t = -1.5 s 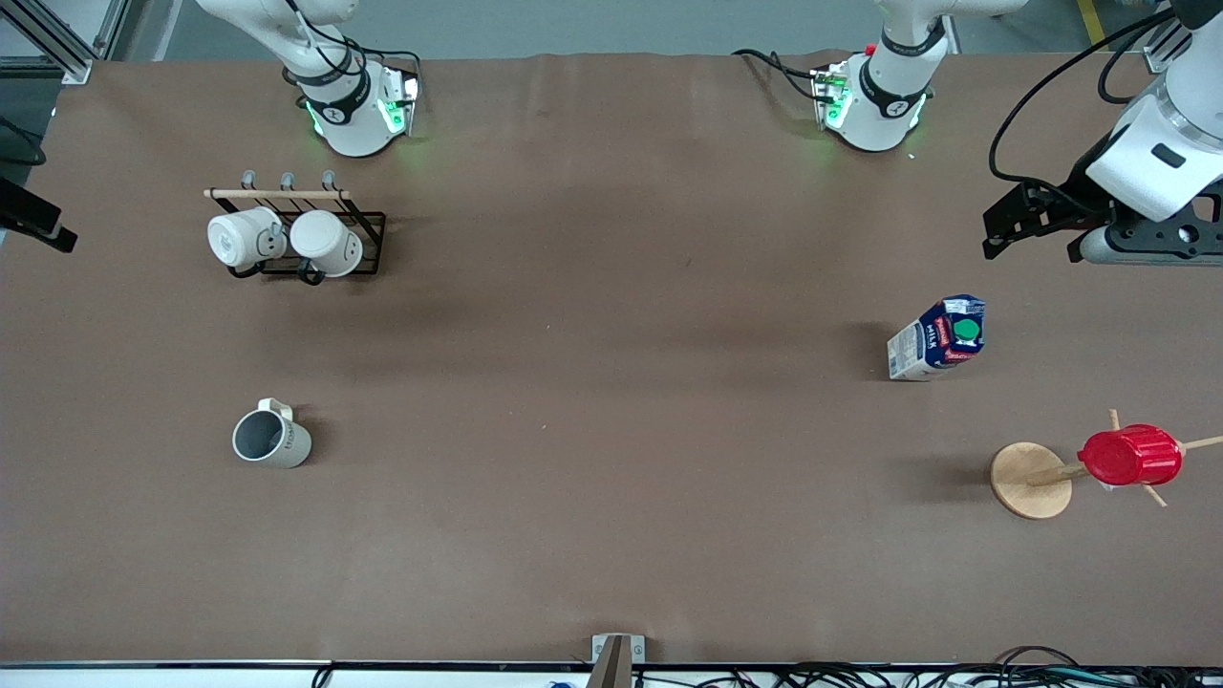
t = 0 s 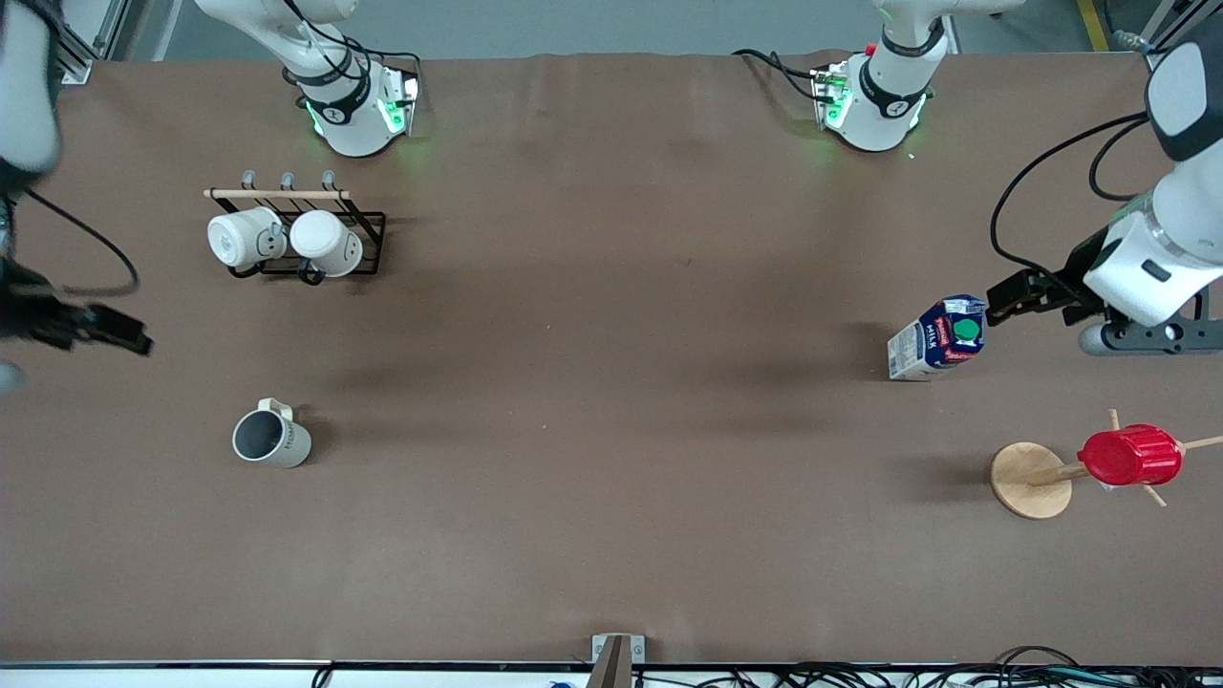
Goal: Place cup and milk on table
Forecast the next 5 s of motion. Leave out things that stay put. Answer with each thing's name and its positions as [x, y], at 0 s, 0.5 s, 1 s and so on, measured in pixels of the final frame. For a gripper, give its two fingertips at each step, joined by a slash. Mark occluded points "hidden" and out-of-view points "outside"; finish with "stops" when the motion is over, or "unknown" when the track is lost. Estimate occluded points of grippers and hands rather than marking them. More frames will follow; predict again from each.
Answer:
grey mug: [271, 436] [271, 436] [271, 436] [272, 436] [275, 436] [288, 440] [427, 410] [526, 376] [567, 363] [591, 358] [599, 355]
blue and white milk carton: [936, 338] [936, 338] [936, 338] [936, 338] [936, 338] [936, 338] [936, 338] [935, 355] [877, 375] [800, 397] [747, 394]
robot's left gripper: [991, 321]/[1061, 320] [972, 354]/[1036, 353] [951, 363]/[1010, 362] [936, 357]/[993, 357] [944, 351]/[998, 349] [933, 343]/[986, 342] [934, 332]/[978, 331] [951, 339]/[969, 340] [915, 368]/[932, 369] [816, 385]/[832, 386] [728, 360]/[744, 360]
robot's right gripper: [75, 344]/[146, 349] [174, 441]/[234, 438] [208, 442]/[263, 437] [227, 441]/[267, 438] [250, 438]/[253, 438] [261, 439]/[263, 440] [405, 409]/[407, 410] [510, 362]/[512, 363] [559, 353]/[561, 354] [580, 348]/[582, 349] [575, 346]/[585, 350]

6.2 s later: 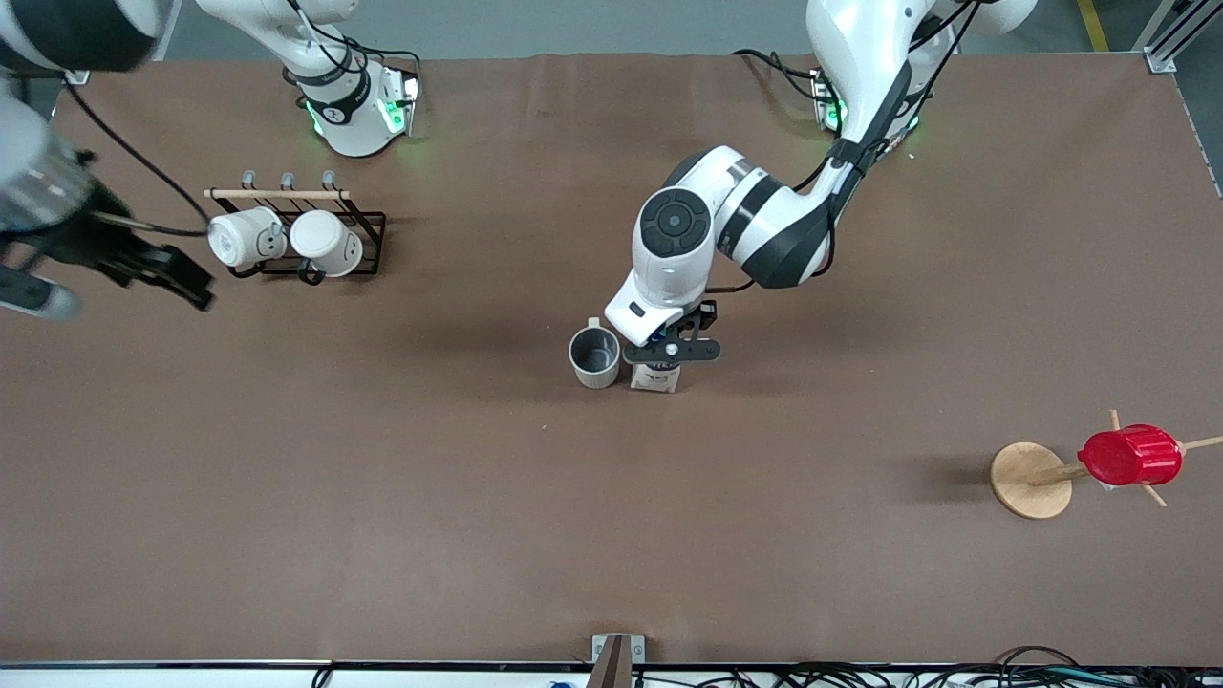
robot's left gripper: [660, 330]/[674, 330] [666, 324]/[680, 323] [658, 322]/[673, 321] [637, 327]/[683, 326] [666, 334]/[727, 327] [738, 332]/[800, 322] [827, 318]/[893, 310] [922, 302]/[993, 298] [1013, 281]/[1091, 282] [1040, 262]/[1125, 263] [999, 257]/[1078, 259]
robot's right gripper: [135, 282]/[207, 304] [0, 230]/[84, 243] [14, 232]/[97, 235] stops

